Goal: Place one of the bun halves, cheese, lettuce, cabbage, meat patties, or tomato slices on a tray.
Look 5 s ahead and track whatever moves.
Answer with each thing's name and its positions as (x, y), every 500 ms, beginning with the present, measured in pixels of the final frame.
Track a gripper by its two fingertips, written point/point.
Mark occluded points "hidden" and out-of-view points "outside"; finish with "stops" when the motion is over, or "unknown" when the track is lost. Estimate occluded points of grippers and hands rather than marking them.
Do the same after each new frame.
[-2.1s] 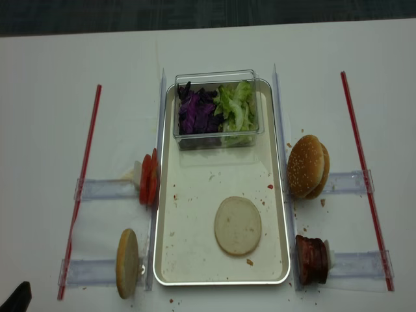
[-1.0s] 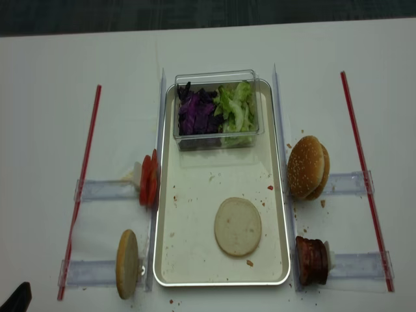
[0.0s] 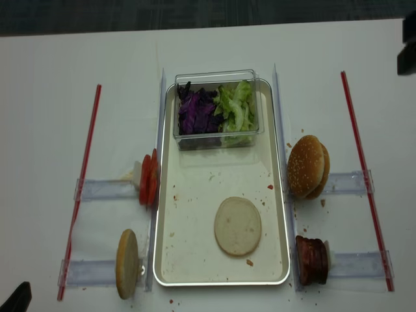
right gripper: (400, 74)/(415, 78) (382, 62)/(405, 66) (365, 50)/(393, 54) (338, 42)/(371, 45) (274, 48)/(305, 47) (244, 63)/(274, 62) (244, 63)/(274, 63) (240, 67)/(270, 68) (226, 90)/(256, 89) (217, 106)/(245, 105) (213, 98)/(239, 96)

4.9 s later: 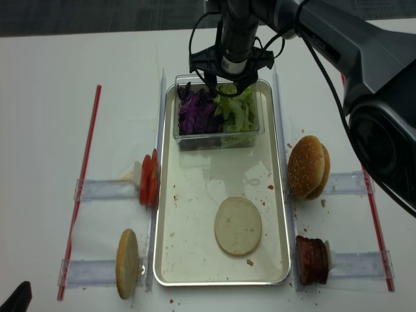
green lettuce strip: (237, 114) (237, 114) (235, 115) (233, 117) (228, 111) (224, 105) (222, 103) (222, 103) (221, 100) (228, 107) (240, 149)
right gripper: (213, 96)/(239, 94) (214, 105)/(239, 104) (223, 107)/(236, 106) (231, 108)/(234, 108) (226, 98)/(229, 98) (221, 89)/(225, 89) (219, 86)/(222, 86) (218, 86)/(222, 86) (217, 82)/(221, 82) (224, 88)/(227, 88) (235, 133)/(238, 133)

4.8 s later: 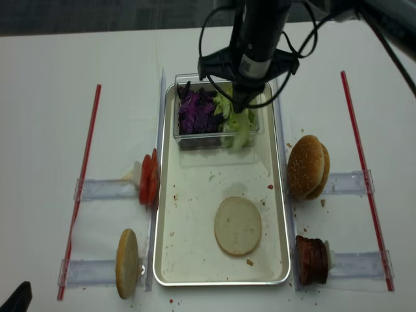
green lettuce strip: (241, 129) (238, 192) (238, 222) (238, 230) (238, 233) (236, 229) (235, 227) stops
right gripper: (236, 113)/(239, 113) (232, 176)/(236, 175) (231, 205)/(235, 204) (232, 213)/(236, 213) (234, 218)/(238, 218) (224, 220)/(249, 213) (215, 208)/(248, 199) (225, 156)/(258, 151) (249, 114)/(280, 113) (288, 88)/(318, 88) (340, 64)/(371, 66)

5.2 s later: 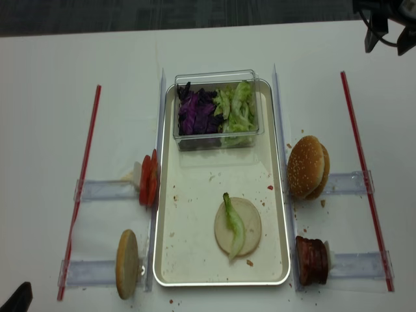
right gripper: (368, 53)/(400, 55) (385, 81)/(410, 83) (402, 115)/(415, 118) outside outside outside outside outside outside outside outside

